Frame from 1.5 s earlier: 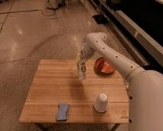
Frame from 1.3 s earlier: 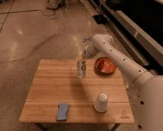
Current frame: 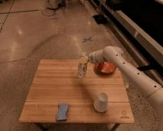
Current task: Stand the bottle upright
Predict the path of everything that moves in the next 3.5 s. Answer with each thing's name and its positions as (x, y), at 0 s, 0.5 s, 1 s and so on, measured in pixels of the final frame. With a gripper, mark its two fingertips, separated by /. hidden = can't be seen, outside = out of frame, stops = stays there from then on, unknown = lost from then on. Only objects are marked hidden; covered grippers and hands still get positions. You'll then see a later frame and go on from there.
small white labeled bottle: (83, 68) (84, 67) (85, 66) (86, 66) (87, 67) (87, 69) stops
robot's right gripper: (82, 61)/(81, 61) (81, 59)/(81, 59) (83, 61)/(83, 61) (85, 62)/(84, 64) (88, 61)/(82, 70) (90, 61)/(81, 72) (90, 61)/(81, 71) (91, 60)/(82, 70)

